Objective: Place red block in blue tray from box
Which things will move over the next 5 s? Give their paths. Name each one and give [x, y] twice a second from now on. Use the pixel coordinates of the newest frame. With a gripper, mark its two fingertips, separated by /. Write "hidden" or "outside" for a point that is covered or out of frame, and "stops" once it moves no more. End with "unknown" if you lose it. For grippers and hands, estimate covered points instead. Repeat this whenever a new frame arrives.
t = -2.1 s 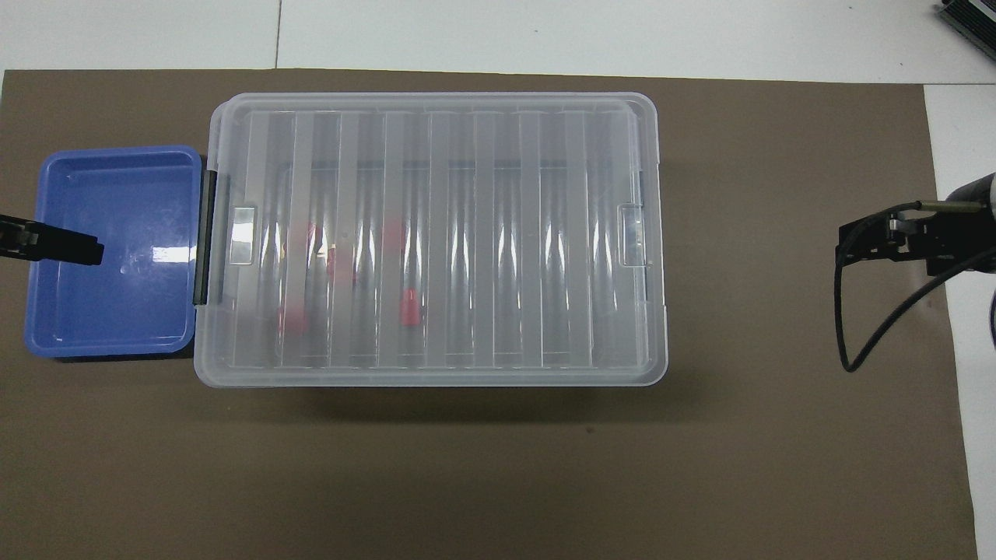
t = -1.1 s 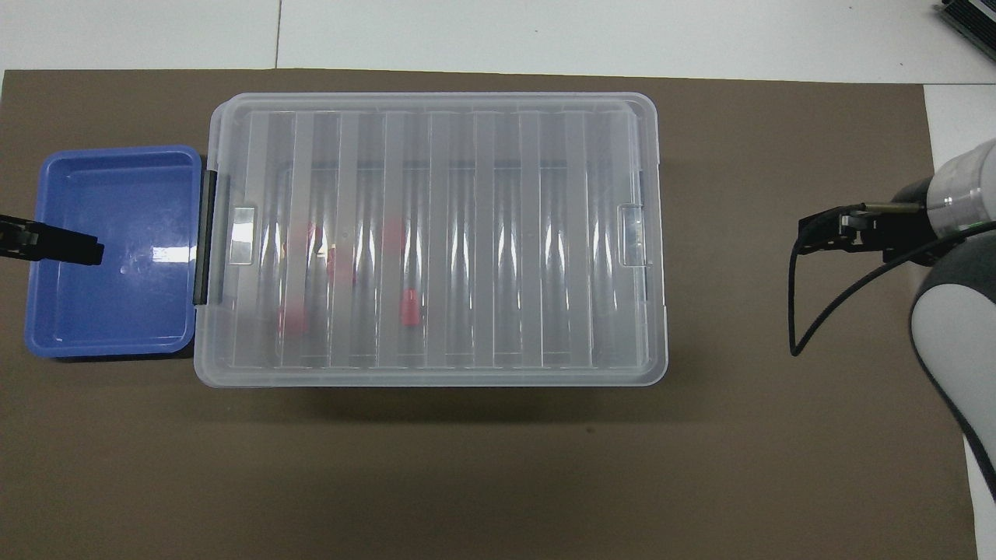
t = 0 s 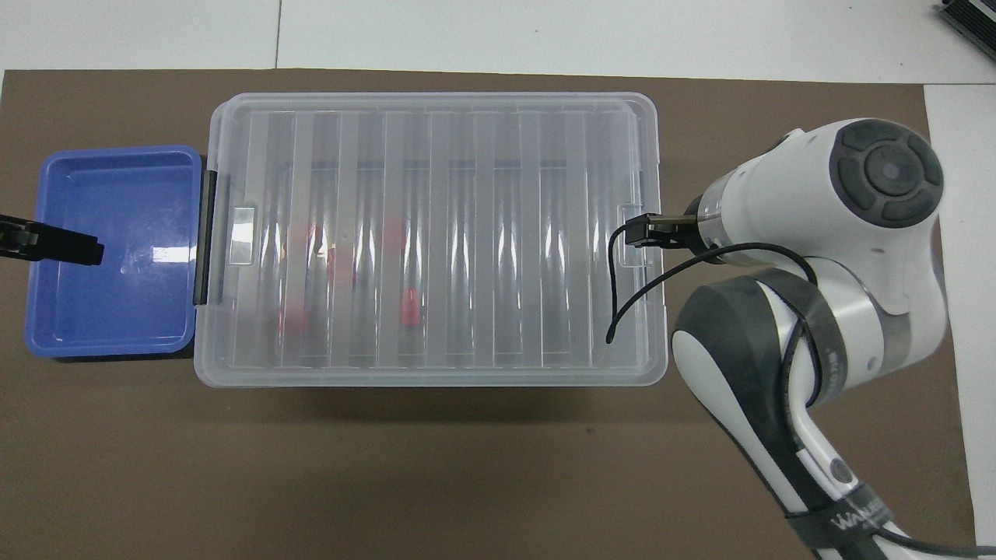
clear plastic box lid: [434, 240] [434, 240] [436, 240] [467, 240] [506, 240] [570, 240] [598, 240] stops
robot's left gripper: [91, 251]/[3, 239] [91, 251]/[3, 239] [91, 251]/[3, 239] [91, 251]/[3, 239] [97, 252]/[10, 238] [145, 225]/[59, 245] [280, 210]/[212, 239] [333, 235]/[277, 259] [348, 263]/[298, 285] [366, 265]/[317, 286] [350, 270]/[331, 279]
robot's right gripper: [712, 242]/[644, 238] [698, 269]/[632, 267] [717, 276]/[650, 274] [753, 275]/[686, 273] [813, 267]/[746, 274] [846, 264]/[780, 276] [873, 265]/[807, 278] [880, 261]/[814, 275] [886, 255]/[814, 261] [898, 255]/[815, 253] [912, 240]/[823, 237]

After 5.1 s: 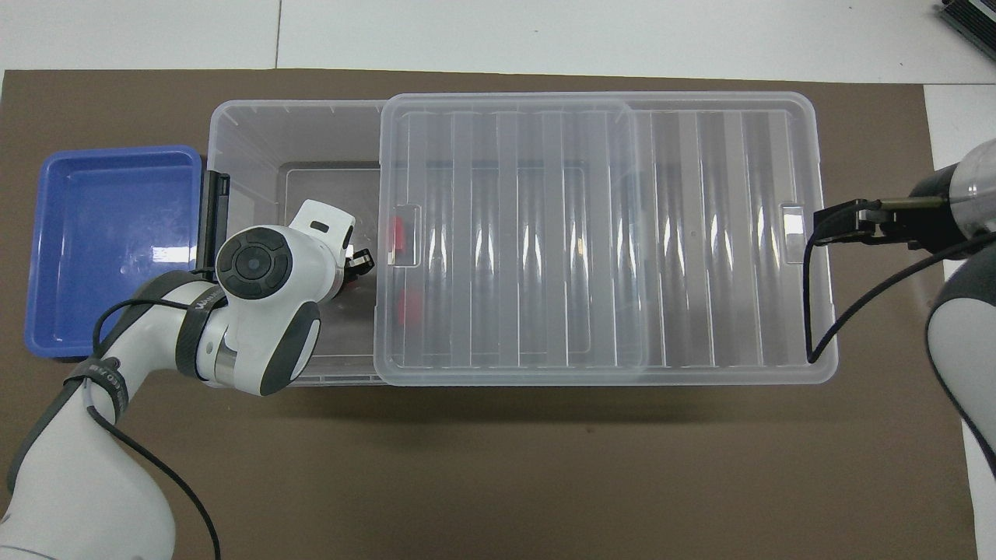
red block: hidden hidden hidden hidden [57, 215] [92, 230] [125, 245] [133, 249] stops
robot's left gripper: [349, 270]/[331, 278] [338, 263]/[318, 271] [262, 237]/[236, 243] [86, 219]/[57, 221] [72, 236]/[46, 236] [116, 255]/[94, 257] [139, 259]/[118, 260] [143, 261]/[122, 262] [147, 260]/[119, 262] [152, 260]/[113, 262] [125, 238]/[83, 240]
robot's right gripper: [911, 239]/[823, 236] [910, 238]/[823, 235] [909, 240]/[822, 237] [903, 253]/[816, 251] [910, 263]/[822, 260] [915, 268]/[830, 262] [904, 242]/[867, 238] [898, 224]/[897, 224] [875, 228]/[875, 228] [844, 239]/[843, 239] [790, 244]/[789, 244]

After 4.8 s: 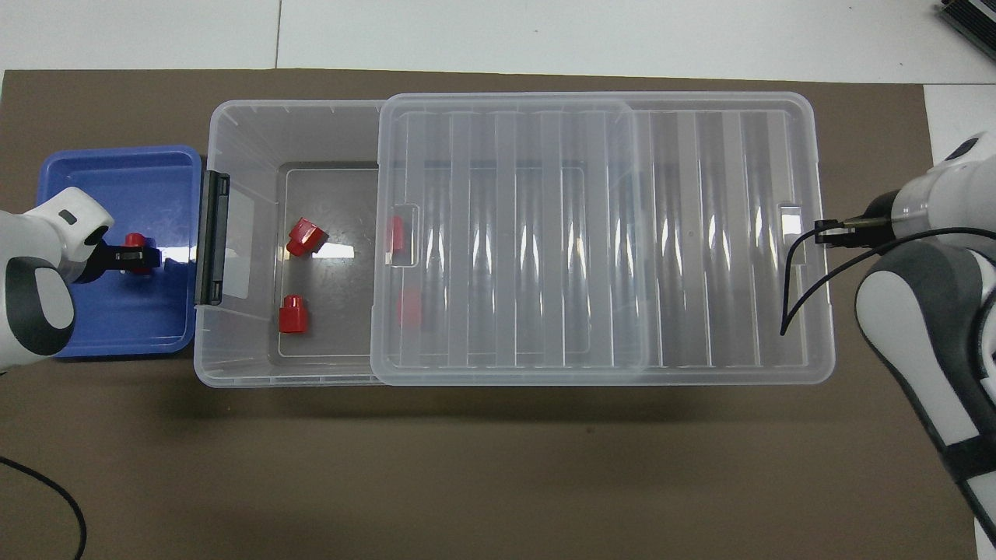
clear plastic box lid: [601, 240] [563, 240] [493, 240] [461, 240] [437, 240] stops
robot's left gripper: [144, 251]/[104, 254] [108, 228]/[64, 230] [111, 213]/[46, 214] [54, 227]/outside [118, 236]/[38, 227] [158, 236]/[76, 233] [153, 236]/[71, 234] [151, 235]/[69, 234] [141, 234]/[60, 234] stops
robot's right gripper: [818, 241]/[817, 241] [763, 248]/[762, 248] [726, 254]/[725, 254] [689, 260]/[689, 260] [670, 263]/[669, 263] [680, 259]/[679, 259] [750, 256]/[750, 256] [824, 260]/[823, 260] [903, 252]/[859, 249] [931, 253]/[845, 245] [935, 263]/[849, 254]

